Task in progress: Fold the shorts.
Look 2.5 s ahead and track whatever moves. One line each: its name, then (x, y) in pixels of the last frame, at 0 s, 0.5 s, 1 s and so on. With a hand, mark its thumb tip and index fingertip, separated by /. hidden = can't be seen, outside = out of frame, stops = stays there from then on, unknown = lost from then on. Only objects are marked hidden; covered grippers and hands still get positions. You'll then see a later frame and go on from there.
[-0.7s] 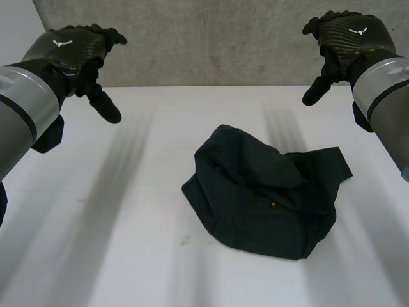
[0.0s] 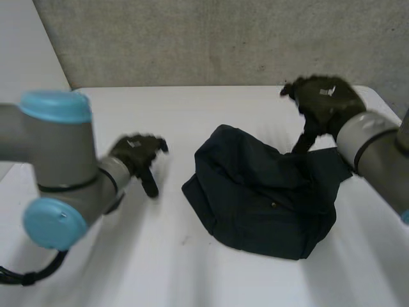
dark green shorts: (264, 194) (253, 187) (242, 180) (238, 177) stops
left robot hand: (153, 194)/(166, 150) (135, 136)/(140, 89) (117, 78)/(113, 28) (130, 93)/(125, 46) (162, 157)/(164, 118) (189, 208)/(195, 176)
right robot hand: (296, 154)/(282, 93) (300, 168)/(283, 116) (305, 181)/(285, 138) (309, 185)/(289, 144) (314, 183)/(294, 139) (317, 181)/(298, 135)

